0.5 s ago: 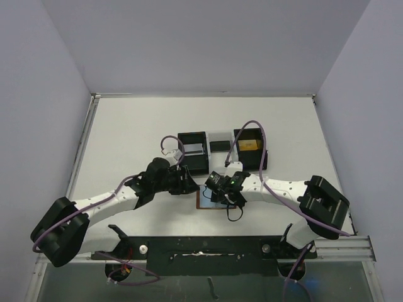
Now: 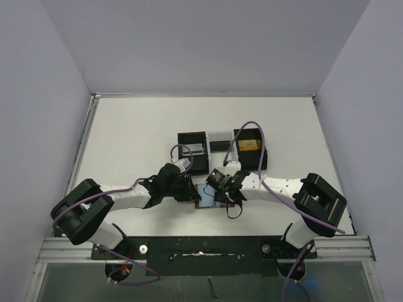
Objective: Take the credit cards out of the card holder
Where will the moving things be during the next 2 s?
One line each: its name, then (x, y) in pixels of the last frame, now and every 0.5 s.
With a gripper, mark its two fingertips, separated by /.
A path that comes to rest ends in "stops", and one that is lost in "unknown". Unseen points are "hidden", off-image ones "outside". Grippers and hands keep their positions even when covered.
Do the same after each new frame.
robot's left gripper: (200, 198)/(201, 198) (198, 198)/(200, 197) (176, 179)/(190, 179) (126, 151)/(144, 146) (92, 143)/(112, 132)
robot's right gripper: (220, 198)/(228, 199) (217, 197)/(231, 199) (235, 163)/(256, 169) (256, 134)/(281, 137) (282, 106)/(308, 112)

